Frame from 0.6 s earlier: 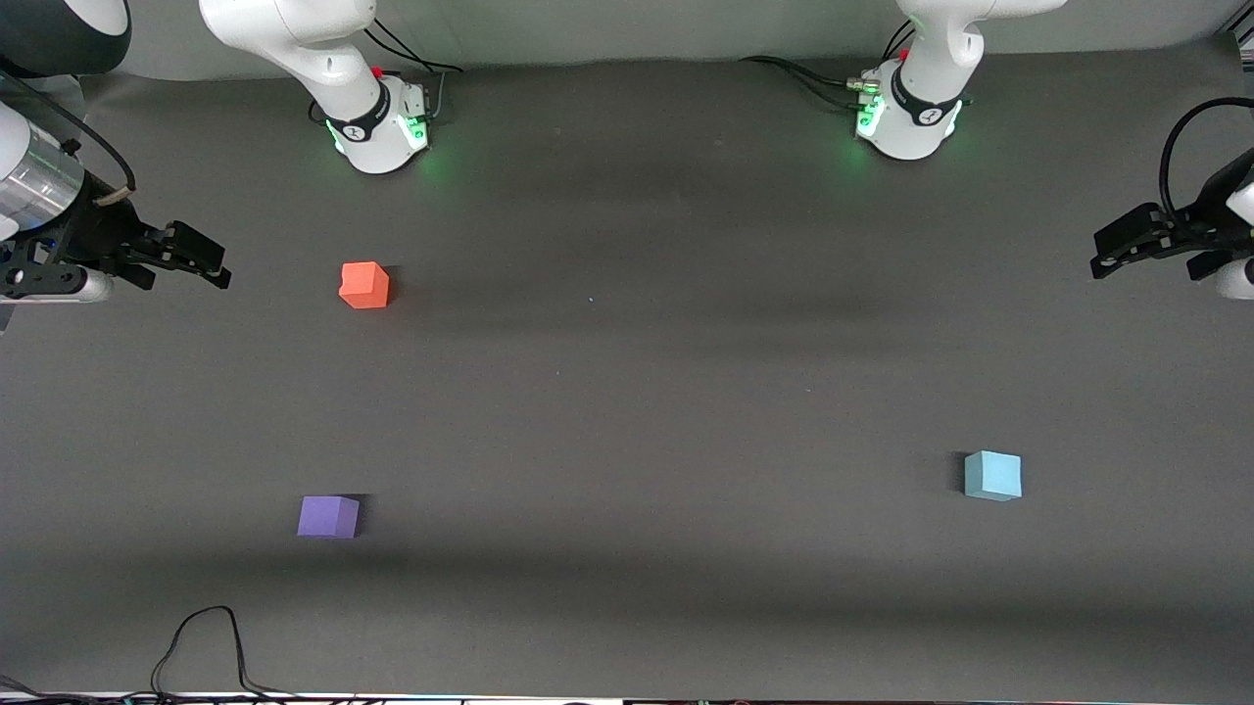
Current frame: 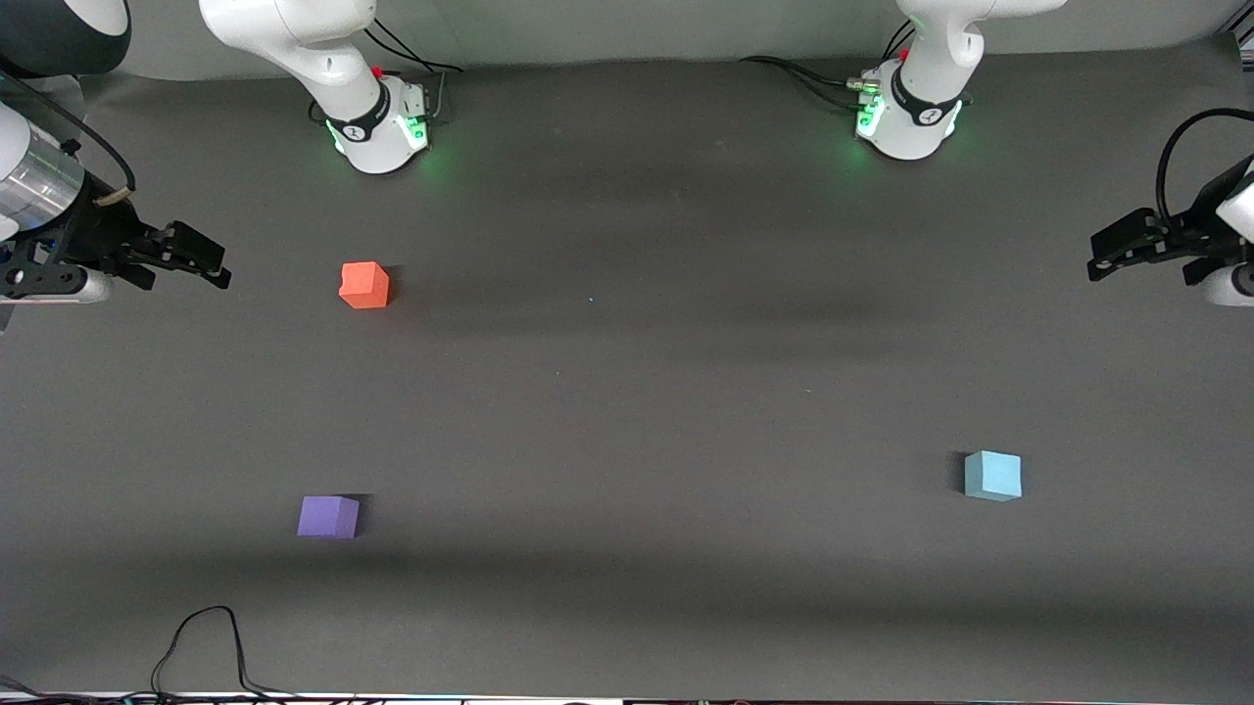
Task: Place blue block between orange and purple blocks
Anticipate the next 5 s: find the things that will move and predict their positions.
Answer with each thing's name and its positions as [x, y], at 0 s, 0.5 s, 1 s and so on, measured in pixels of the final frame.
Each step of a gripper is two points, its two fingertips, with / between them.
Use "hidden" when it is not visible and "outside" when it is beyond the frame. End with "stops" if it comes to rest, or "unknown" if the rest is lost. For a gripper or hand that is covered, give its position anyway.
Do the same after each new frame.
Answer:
light blue block: [993, 476] [993, 476] [993, 476] [993, 476] [993, 476] [993, 476] [997, 475] [1029, 464] [1021, 433] hidden hidden
robot's left gripper: [1094, 273]/[1183, 277] [1110, 341]/[1199, 351] [1102, 416]/[1186, 425] [1016, 464]/[1083, 472] [975, 472]/[1034, 479] [963, 478]/[1017, 485] [975, 482]/[1007, 486] [1027, 471]/[1064, 475] [981, 437]/[1021, 436] [693, 374]/[731, 369] [582, 352]/[612, 350]

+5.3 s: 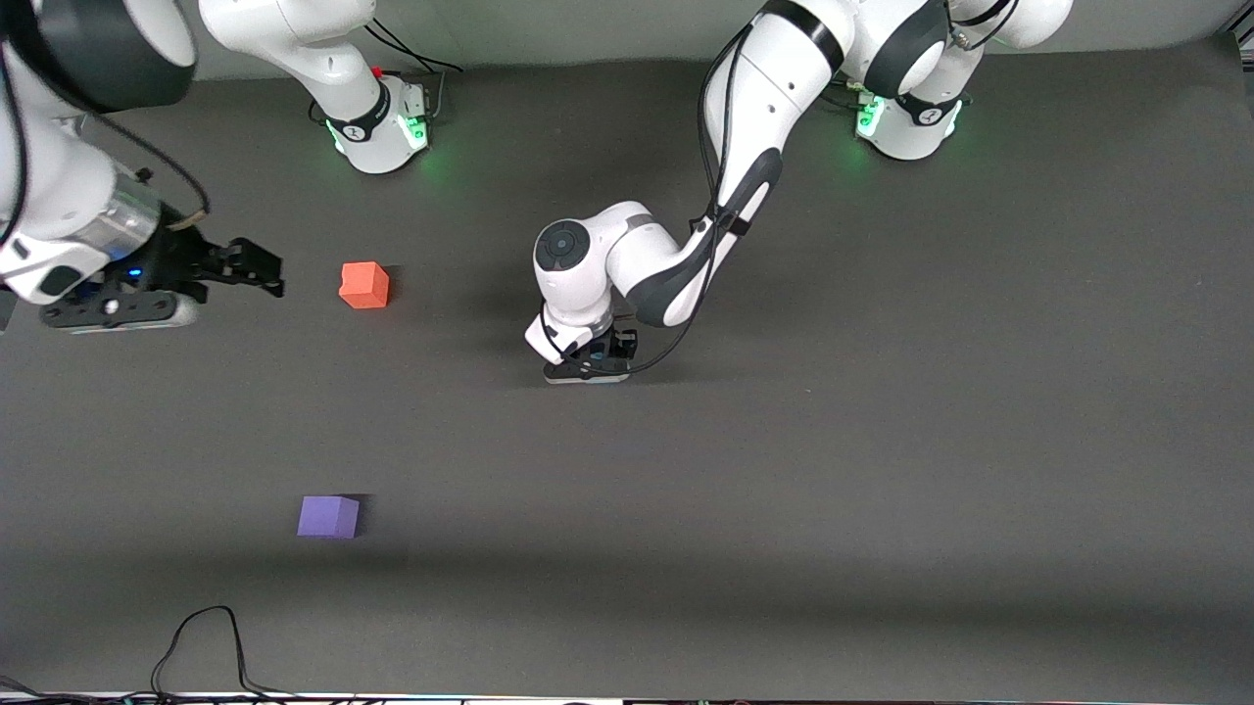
light blue block: hidden hidden [600, 362] [600, 362] [598, 363] [591, 366] [528, 369] [374, 371] [326, 377] [344, 387] [351, 390]
robot's left gripper: [585, 366]/[613, 364] [577, 375]/[629, 370] [678, 407]/[744, 400] [965, 416]/[1031, 417] [1139, 354]/[1228, 356] [1125, 326]/[1216, 329] [1111, 300]/[1203, 304] [1116, 299]/[1208, 302] [1109, 297]/[1201, 301] stops
robot's right gripper: [206, 295]/[276, 290] [323, 286]/[394, 278] [423, 314]/[489, 303] [546, 340]/[604, 334] [567, 362]/[617, 360] [573, 369]/[609, 369] [539, 374]/[570, 374] [362, 372]/[395, 371] [304, 379]/[332, 376] [336, 391]/[363, 389] [324, 394]/[368, 391]

